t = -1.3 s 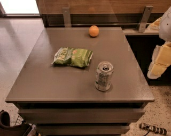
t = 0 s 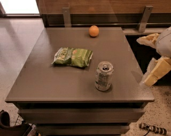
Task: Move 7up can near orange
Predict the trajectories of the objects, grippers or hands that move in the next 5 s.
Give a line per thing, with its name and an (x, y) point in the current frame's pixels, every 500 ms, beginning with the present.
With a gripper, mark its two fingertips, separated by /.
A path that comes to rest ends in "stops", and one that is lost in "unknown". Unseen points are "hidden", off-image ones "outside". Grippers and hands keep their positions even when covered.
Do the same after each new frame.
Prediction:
silver 7up can: (104, 76) (104, 76) (104, 76) (104, 76) (103, 74) (102, 73) (102, 73) (103, 61) (103, 46) (107, 35) (111, 23)
robot gripper: (141, 86)/(137, 40) (127, 88)/(122, 45) (112, 90)/(111, 50) (106, 89)/(107, 53) (99, 78)/(102, 60) (98, 77)/(101, 59) (98, 77)/(101, 59) (98, 65)/(102, 48) (99, 48)/(104, 33) (103, 35)/(107, 24) (106, 23)/(110, 14)

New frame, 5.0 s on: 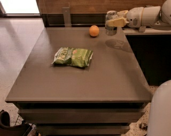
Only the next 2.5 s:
silver 7up can: (111, 23) (113, 24) (115, 25) (113, 29) (112, 30) (111, 30)
robot gripper: (106, 23)/(110, 14) (108, 24)/(112, 16) (110, 25)/(113, 17) (108, 29)/(112, 21) (107, 30)/(111, 23) (106, 31)/(110, 23)

